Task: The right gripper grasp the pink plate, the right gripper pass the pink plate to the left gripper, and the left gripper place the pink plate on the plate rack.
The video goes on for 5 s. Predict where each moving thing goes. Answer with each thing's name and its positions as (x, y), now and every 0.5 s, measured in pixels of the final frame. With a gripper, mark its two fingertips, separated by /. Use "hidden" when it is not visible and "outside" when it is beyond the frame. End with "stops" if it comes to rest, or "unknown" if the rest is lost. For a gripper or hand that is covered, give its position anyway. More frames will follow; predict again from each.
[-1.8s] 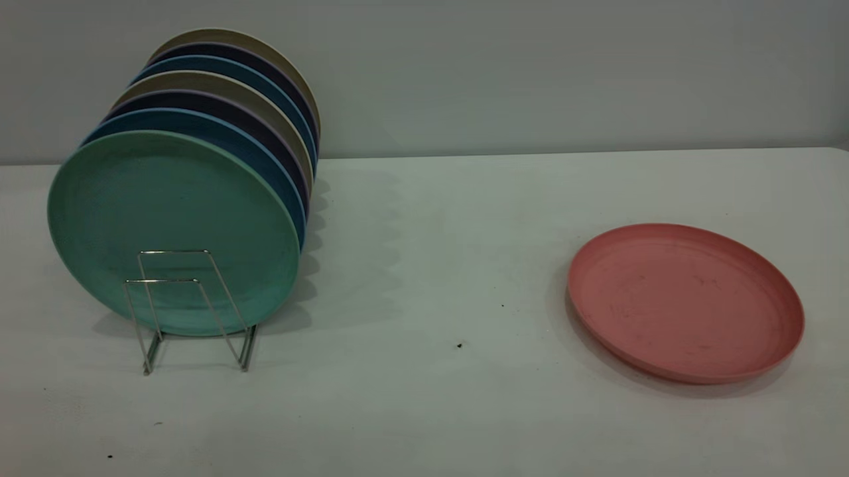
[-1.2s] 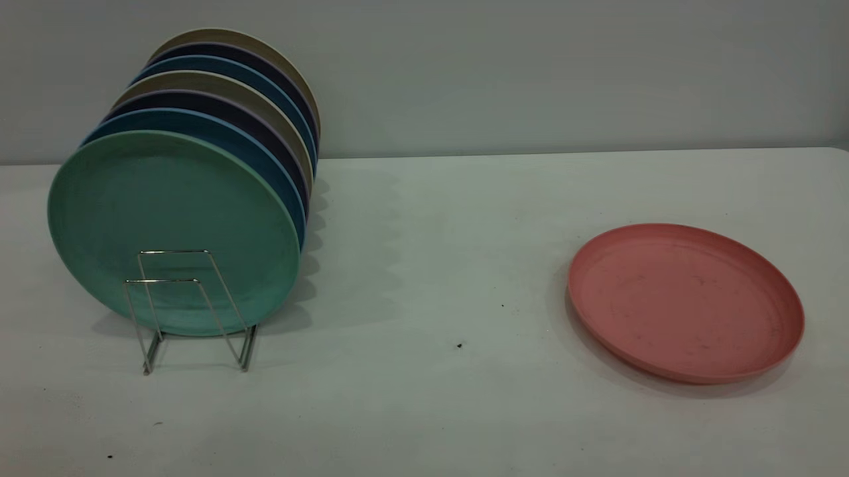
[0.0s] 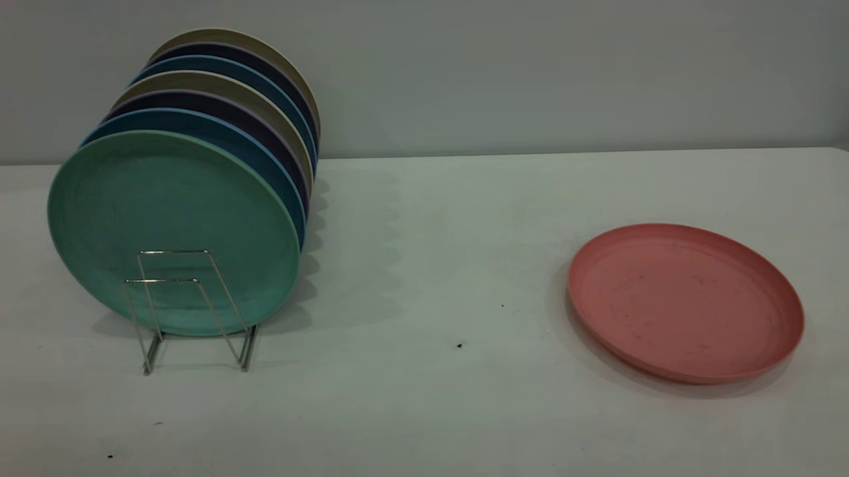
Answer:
pink plate: (686, 302) (686, 302) (686, 302) (686, 302) (686, 302) (686, 302) (686, 302) (679, 298) (615, 278) (535, 239) (517, 207)
robot's left gripper: outside outside outside (153, 127)/(200, 115) (334, 178)/(381, 177) (375, 164)/(423, 164) (375, 164)/(423, 164) (375, 161)/(423, 161) (379, 114)/(428, 114) (408, 137)/(454, 135) (423, 172)/(465, 166)
robot's right gripper: outside outside outside (778, 235)/(839, 250) (777, 253)/(825, 279) (796, 296)/(841, 325) (767, 316)/(804, 349) (776, 339)/(782, 345) (738, 278)/(739, 279) (626, 275)/(627, 276) (616, 251)/(616, 252)

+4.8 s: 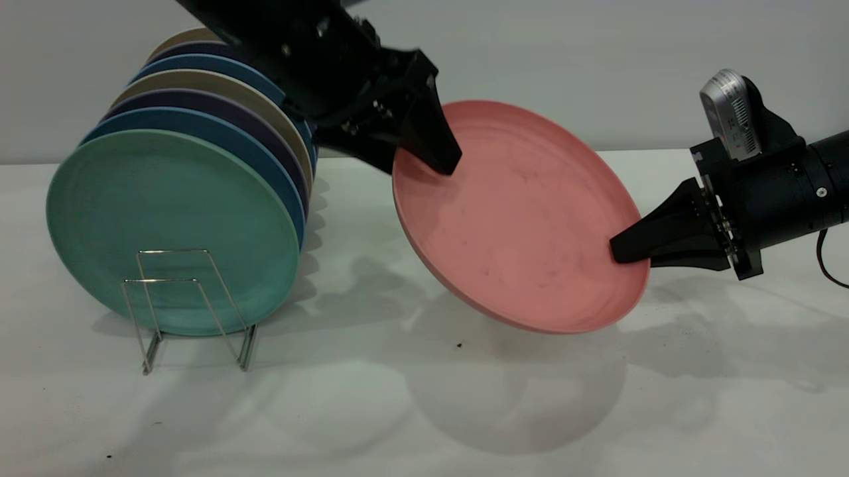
pink plate: (520, 216) (514, 198) (508, 180) (346, 147) (184, 114) (93, 106) (93, 132) (93, 157) (93, 134) (104, 134) (100, 178)
robot's left gripper: (408, 165)/(455, 162) (439, 173)/(456, 170) (436, 129)/(443, 129) (302, 37)/(306, 43) outside outside (78, 20)/(74, 31) (92, 57)/(89, 68) (79, 19)/(76, 31) (99, 43)/(96, 54) (94, 78)/(90, 89)
robot's right gripper: (617, 253)/(617, 254) (616, 250)/(616, 251) (621, 224)/(628, 237) (685, 181)/(700, 215) (672, 182)/(687, 215) (671, 177)/(685, 209) stops

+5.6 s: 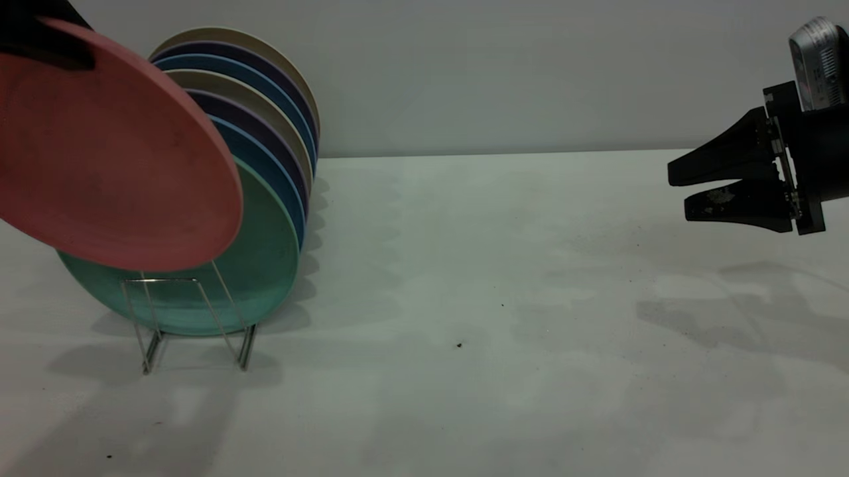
pink plate: (101, 142) (105, 150) (101, 167) (92, 177) (95, 138) (105, 145) (110, 148) (125, 182) (147, 213) (162, 246) (162, 246)
robot's left gripper: (84, 44)/(81, 56) (98, 74)/(96, 86) (79, 18)/(77, 30) (76, 89)/(75, 102) (69, 45)/(67, 59) (83, 54)/(82, 67) (92, 63)/(91, 76) (114, 104)/(112, 116) (120, 88)/(120, 126) (92, 12)/(107, 66) outside
robot's right gripper: (671, 176)/(685, 208) (671, 176)/(685, 208) (671, 176)/(685, 208) (671, 175)/(685, 208) (671, 175)/(685, 208) (670, 173)/(684, 206) (670, 171)/(683, 205) (670, 171)/(683, 204) (670, 170)/(683, 204) (669, 166)/(681, 201) (670, 48)/(683, 82)

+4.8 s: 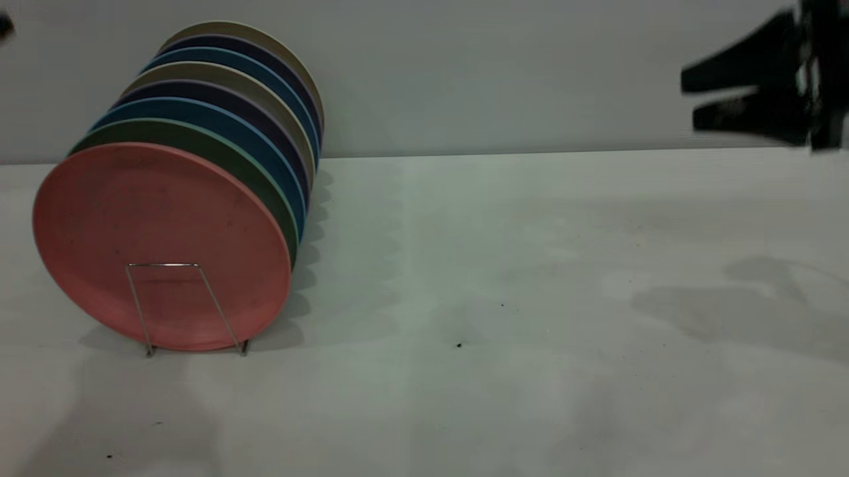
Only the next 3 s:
robot's right gripper: (683, 82)/(693, 117) outside/(645, 15) outside outside outside outside outside

